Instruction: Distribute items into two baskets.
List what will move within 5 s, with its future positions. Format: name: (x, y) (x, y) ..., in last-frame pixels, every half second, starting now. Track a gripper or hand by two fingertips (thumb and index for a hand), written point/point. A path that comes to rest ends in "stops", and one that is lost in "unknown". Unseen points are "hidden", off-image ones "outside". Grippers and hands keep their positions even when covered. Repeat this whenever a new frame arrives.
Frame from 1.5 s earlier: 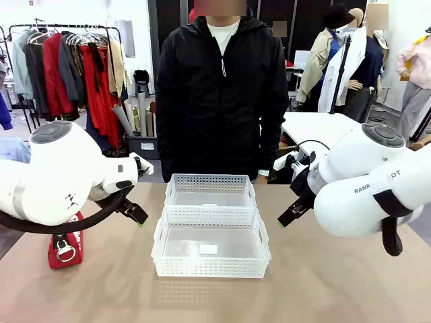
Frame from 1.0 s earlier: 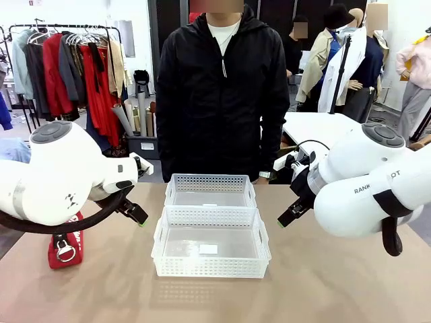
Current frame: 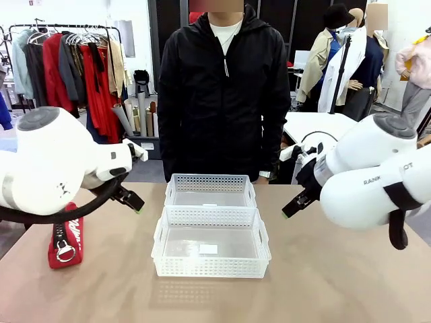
hand on the left: outside outside outside outside outside outside (133, 134)/(119, 128) (122, 170)/(90, 178) (124, 169)/(92, 178) (127, 168)/(96, 175) (130, 167)/(100, 173)
hand on the right: (253, 195)/(257, 204) (253, 194)/(257, 203) (253, 193)/(257, 202) (253, 193)/(257, 202) (253, 194)/(257, 202) (252, 194)/(256, 203) (250, 194)/(253, 203) (249, 191)/(253, 200) (246, 190)/(251, 199) (252, 191)/(256, 200) (258, 192)/(261, 201)
robot's left gripper: (140, 212)/(117, 199) (120, 188)/(95, 177) (82, 166)/(61, 157) (58, 160)/(42, 152) (38, 151)/(25, 145) (34, 152)/(21, 145) (32, 154)/(19, 147) (27, 157)/(14, 150) stops
robot's right gripper: (305, 202)/(284, 216) (330, 184)/(306, 192) (369, 165)/(347, 169) (396, 159)/(379, 158) (412, 157)/(396, 154) (416, 155)/(401, 153) stops

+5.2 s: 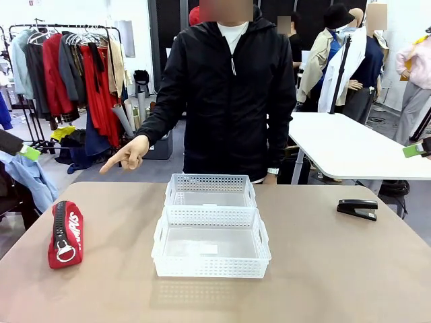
red CAMPUS pencil pouch: (66, 235) (66, 235) (66, 235) (66, 235) (66, 235) (66, 235) (66, 235) (66, 235) (65, 234) (66, 230) (66, 223)
hand on the left: (131, 167)/(101, 172) (129, 169)/(99, 175) (127, 170)/(97, 177) (127, 171)/(97, 178) (127, 172)/(97, 178) (127, 172)/(98, 178) (128, 172)/(98, 178) (129, 173)/(99, 179) (130, 173)/(100, 180) (140, 169)/(117, 174) (156, 162)/(144, 166)
robot's left gripper: (35, 158)/(17, 152) (56, 160)/(28, 160) (61, 168)/(25, 174) (66, 191)/(29, 201) (70, 204)/(35, 214) (76, 209)/(42, 220) (77, 217)/(43, 228) (76, 224)/(50, 233) (69, 229)/(60, 232) (66, 230)/(63, 231) (67, 226)/(64, 227)

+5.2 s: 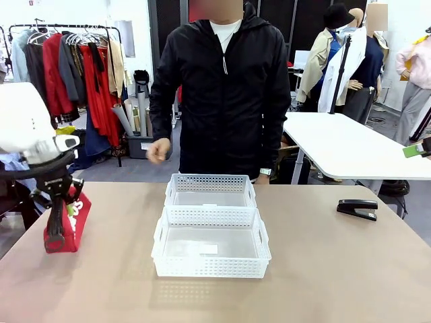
red CAMPUS pencil pouch: (66, 221) (52, 187) (28, 167) (24, 168) stops
hand on the left: (162, 159)/(155, 162) outside outside outside (193, 183)/(188, 192) (218, 135)/(215, 140) (221, 135)/(214, 142) (218, 148)/(206, 158) (218, 149)/(206, 159) (221, 149)/(211, 159) (223, 149)/(212, 159)
robot's left gripper: (70, 218)/(67, 218) (63, 183)/(60, 183) (36, 163)/(33, 163) (29, 169)/(28, 169) stops

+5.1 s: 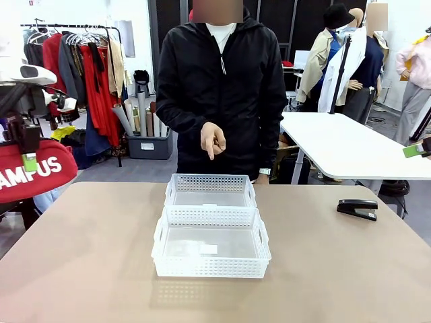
red CAMPUS pencil pouch: (27, 171) (49, 166) (84, 159) (106, 165) (128, 168) (141, 174) (108, 177) (78, 193) (67, 198) stops
hand on the left: (224, 149)/(212, 159) (224, 149)/(211, 160) (222, 150)/(211, 161) (222, 151)/(211, 162) (220, 136)/(212, 127) (230, 124)/(216, 102) (230, 122)/(215, 99) (229, 123)/(216, 101) (232, 125)/(219, 103) (234, 123)/(223, 102) (230, 122)/(219, 112)
robot's left gripper: (32, 171)/(30, 171) (60, 165)/(59, 165) (91, 161)/(90, 161) (115, 163)/(114, 163) (134, 169)/(134, 169) (150, 176)/(149, 175) (116, 177)/(115, 176) (78, 196)/(78, 195) stops

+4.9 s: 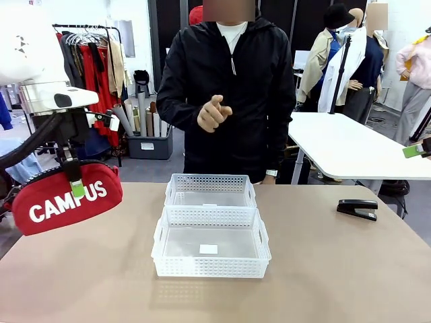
red CAMPUS pencil pouch: (67, 198) (67, 198) (67, 198) (74, 197) (105, 192) (134, 193) (159, 194) (185, 201) (197, 210) (203, 218) (205, 227)
hand on the left: (231, 112)/(221, 98) (228, 159)/(214, 170) (227, 175)/(212, 196) (225, 166)/(211, 188) (225, 167)/(210, 187) (227, 168)/(212, 187) (230, 168)/(213, 188) (232, 169)/(216, 188) (231, 170)/(216, 188) (231, 171)/(216, 187) outside
hand on the right: (259, 193)/(263, 202) (257, 193)/(261, 201) (253, 192)/(257, 200) (248, 191)/(252, 199) (249, 191)/(253, 200) (255, 192)/(258, 201) (260, 192)/(263, 201) stops
robot's left gripper: (81, 196)/(80, 195) (81, 196)/(80, 195) (81, 196)/(80, 195) (85, 195)/(84, 194) (116, 191)/(116, 190) (143, 190)/(143, 189) (168, 197)/(168, 196) (192, 203)/(192, 202) (206, 212)/(206, 211) (212, 220)/(212, 218) (213, 228)/(213, 227)

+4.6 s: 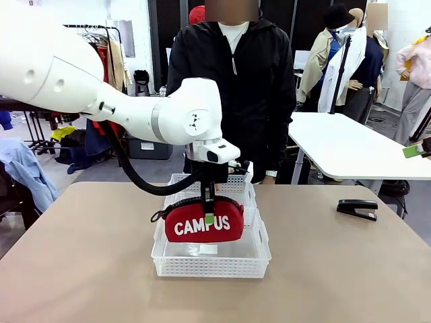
red CAMPUS pencil pouch: (204, 220) (205, 228) (206, 236) (207, 241) stops
robot's left gripper: (212, 223)/(212, 221) (213, 230)/(214, 229) (214, 241)/(214, 239) (214, 243)/(215, 236) (211, 233)/(213, 219) (208, 225)/(211, 208) (209, 227)/(211, 211) (209, 227)/(211, 210) (209, 227)/(212, 210) (207, 192)/(204, 174) (164, 158)/(156, 139)

